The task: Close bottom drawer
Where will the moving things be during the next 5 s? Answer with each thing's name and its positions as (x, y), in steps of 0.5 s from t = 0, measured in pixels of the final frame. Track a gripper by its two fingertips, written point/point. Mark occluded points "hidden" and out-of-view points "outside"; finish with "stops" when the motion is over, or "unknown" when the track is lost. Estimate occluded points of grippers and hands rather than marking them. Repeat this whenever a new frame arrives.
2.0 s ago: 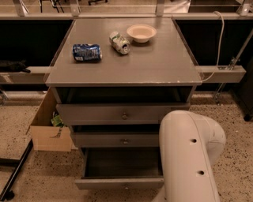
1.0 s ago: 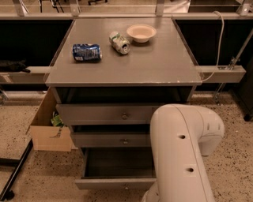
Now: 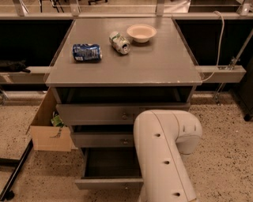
robot gripper: (142, 199)/(148, 194) (140, 199)/(146, 193) (136, 196)/(142, 191) (134, 195)/(140, 190) (130, 194)/(135, 189) (127, 193)/(132, 188) (125, 190)/(130, 185) (122, 186)/(127, 182) (121, 185)/(126, 181) (124, 184)/(129, 180) (127, 185)/(132, 181)

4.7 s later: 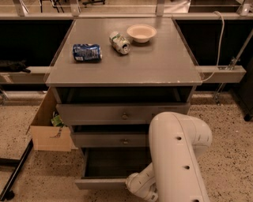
robot gripper: (127, 185)/(132, 181) (127, 185)/(132, 181) (127, 185)/(132, 181) (129, 185)/(134, 182) (132, 187)/(137, 183) (136, 189)/(141, 184) (140, 189)/(145, 185) (142, 188)/(147, 185) (142, 187)/(148, 184) (141, 180)/(147, 177) (142, 179)/(147, 176)

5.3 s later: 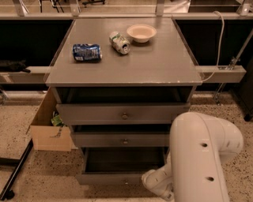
robot gripper: (143, 181)/(148, 178) (149, 191)/(155, 188) (155, 200)/(161, 198) (150, 200)/(156, 197) (150, 199)/(156, 196) (149, 197)/(155, 194) (148, 195)/(155, 191) (147, 192)/(154, 189) (141, 187)/(148, 185) (135, 183)/(142, 181) (128, 179)/(135, 178)

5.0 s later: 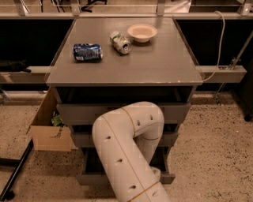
gray drawer with round knob: (125, 165) (125, 160) stops
robot gripper: (128, 179)/(135, 178) (124, 171)/(131, 170) (126, 171)/(133, 170) (133, 175)/(140, 173) (135, 176)/(142, 175) (132, 176)/(139, 174) (123, 174)/(130, 172) (123, 174)/(130, 172) (127, 176)/(134, 174) (128, 176)/(135, 175) (129, 176)/(136, 175)

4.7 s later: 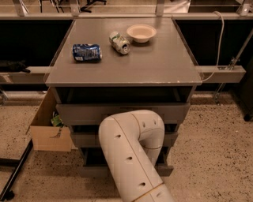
robot gripper: (128, 176)/(135, 175) (131, 177)/(138, 176) (134, 178)/(142, 177) (132, 174)/(139, 173) (130, 171)/(137, 171) (128, 168)/(135, 168) (129, 167)/(136, 167) (129, 167)/(136, 167) (129, 167)/(136, 167) (129, 166)/(136, 166) (131, 163)/(138, 163)

